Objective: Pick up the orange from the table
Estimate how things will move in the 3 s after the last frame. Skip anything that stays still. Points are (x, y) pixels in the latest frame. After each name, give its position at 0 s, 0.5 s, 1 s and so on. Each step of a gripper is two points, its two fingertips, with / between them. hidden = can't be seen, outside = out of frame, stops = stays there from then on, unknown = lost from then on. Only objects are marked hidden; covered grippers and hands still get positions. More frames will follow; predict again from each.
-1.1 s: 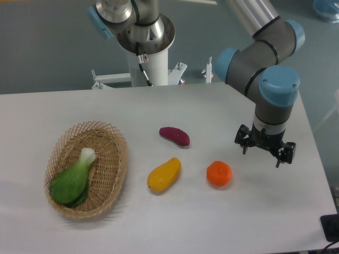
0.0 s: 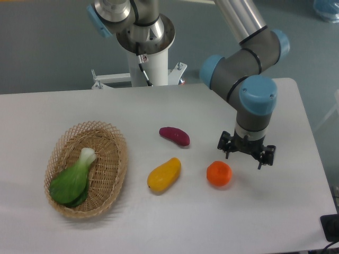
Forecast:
orange: (219, 174) (219, 174) (219, 174) (219, 174) (222, 177) (231, 177) (243, 175)
gripper: (259, 165)/(230, 156) (239, 171)/(212, 161) (237, 174)/(210, 164) (232, 178)/(207, 168) (233, 180)/(214, 172) (242, 180)/(221, 173) (256, 178)/(233, 170)

